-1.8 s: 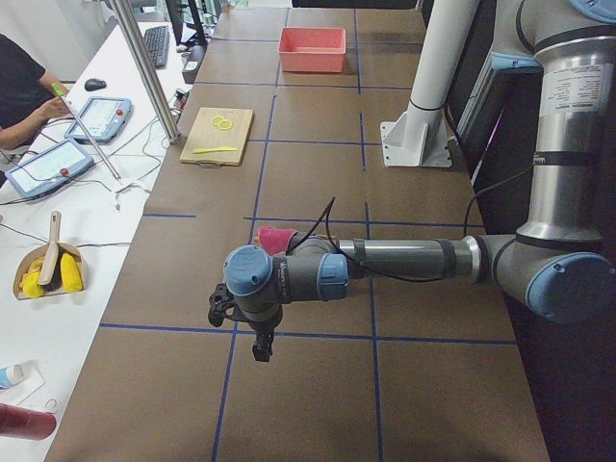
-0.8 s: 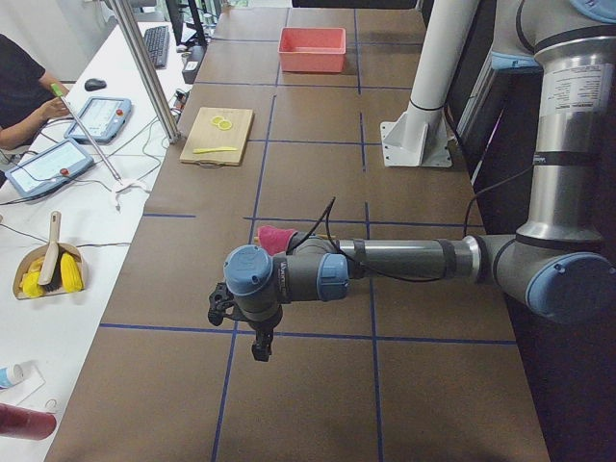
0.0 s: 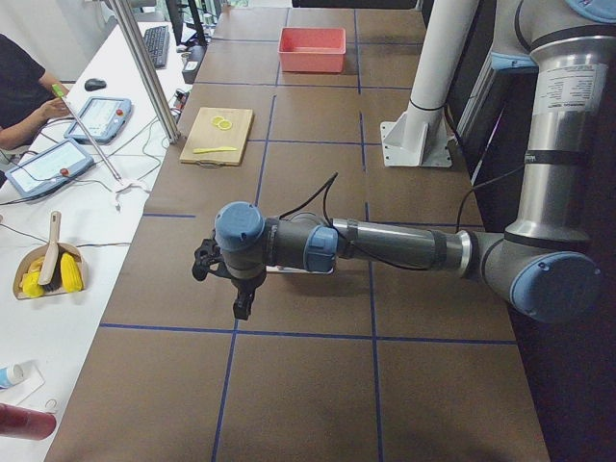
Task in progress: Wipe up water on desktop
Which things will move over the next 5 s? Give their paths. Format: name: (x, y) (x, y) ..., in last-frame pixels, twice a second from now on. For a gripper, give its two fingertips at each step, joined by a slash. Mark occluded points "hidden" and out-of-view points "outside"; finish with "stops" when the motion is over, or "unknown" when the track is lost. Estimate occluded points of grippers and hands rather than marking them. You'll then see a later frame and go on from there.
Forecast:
pink and grey cloth: hidden (280, 246) (280, 246) (280, 246) (279, 247) (279, 247) (277, 247) (275, 244) (272, 238) (263, 205) (254, 171)
robot's left gripper: (249, 293)/(258, 260) (268, 265)/(273, 235) (280, 257)/(283, 229) (283, 254)/(286, 230) (285, 253)/(288, 235) (286, 250)/(287, 237) (288, 246)/(289, 241) (291, 240)/(291, 237) (285, 231)/(285, 230) (269, 199)/(269, 198) (251, 147)/(251, 146)
robot's right gripper: (304, 1)/outside outside outside outside outside outside outside outside outside (296, 2)/outside (286, 12)/(281, 6)

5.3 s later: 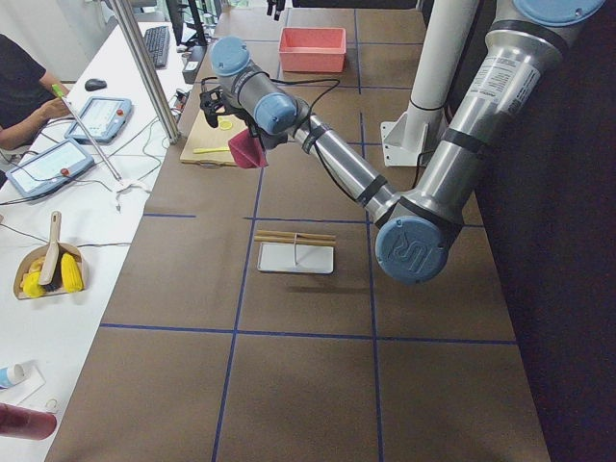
pink and grey cloth: (247, 149) (257, 139) (267, 129) (277, 124) (286, 119) (287, 118) (287, 117) (288, 116) (289, 116) (298, 107) (308, 95)
robot's left gripper: (255, 132)/(255, 132) (262, 128)/(262, 127) (271, 114)/(271, 113) (281, 107)/(281, 106) (290, 103)/(289, 103) (293, 101)/(292, 100) (293, 100)/(292, 100) (293, 101)/(292, 100) (293, 101)/(292, 99) (295, 107)/(284, 92) (277, 118)/(262, 97)
robot's right gripper: (277, 22)/(271, 18) (274, 57)/(267, 52) (291, 83)/(281, 78) (303, 95)/(291, 88) (305, 97)/(293, 89) (307, 100)/(294, 92) (308, 101)/(296, 94) (304, 101)/(299, 98) (302, 99)/(301, 99) (303, 96)/(302, 96) (309, 84)/(309, 84)

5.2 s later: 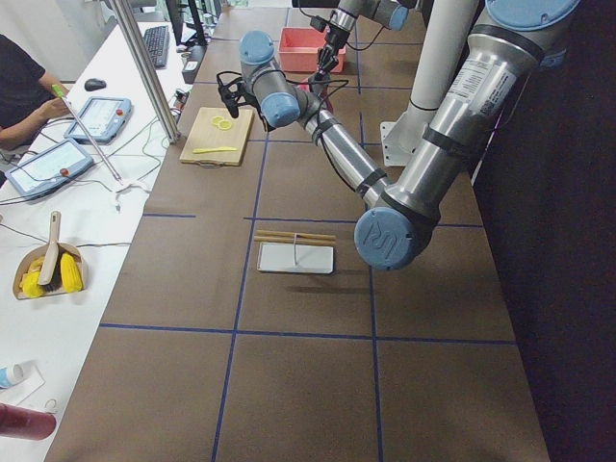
pink and grey cloth: (312, 90) (321, 91) (325, 93) (319, 97) (312, 101) (302, 98) (301, 98) (317, 109) (332, 119) (319, 109) (310, 84)
robot's left gripper: (270, 126)/(256, 103) (262, 144)/(252, 117) (250, 186)/(247, 158) (255, 227)/(255, 198) stops
robot's right gripper: (315, 80)/(314, 80) (325, 80)/(325, 80) (329, 79)/(329, 78) (332, 89)/(332, 89) (314, 93)/(314, 93) (294, 85)/(294, 84) (293, 87)/(293, 87) (307, 100)/(307, 99) (331, 110)/(331, 110) (320, 102)/(320, 102) (301, 87)/(301, 86)

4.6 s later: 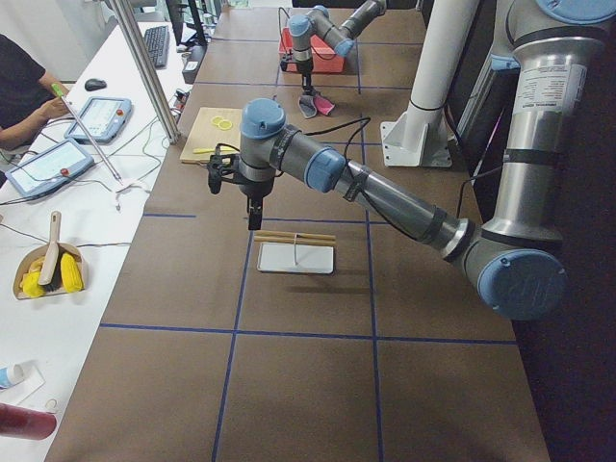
pink and grey cloth: (315, 105) (308, 76) (302, 48) (297, 26) (302, 29) (307, 33) (310, 37) (308, 42) (307, 48) stops
robot's left gripper: (253, 230)/(253, 200) (254, 228)/(254, 199) (255, 231)/(255, 202) (255, 233)/(255, 204) (262, 249)/(262, 219) (268, 294)/(271, 262) (271, 330)/(277, 295) (278, 339)/(282, 303) (288, 352)/(290, 315) (279, 358)/(281, 322) (275, 356)/(278, 319)
robot's right gripper: (314, 98)/(314, 98) (297, 83)/(297, 83) (293, 58)/(293, 58) (298, 9)/(298, 9) outside outside (310, 1)/outside (309, 1)/outside (306, 0)/outside stops

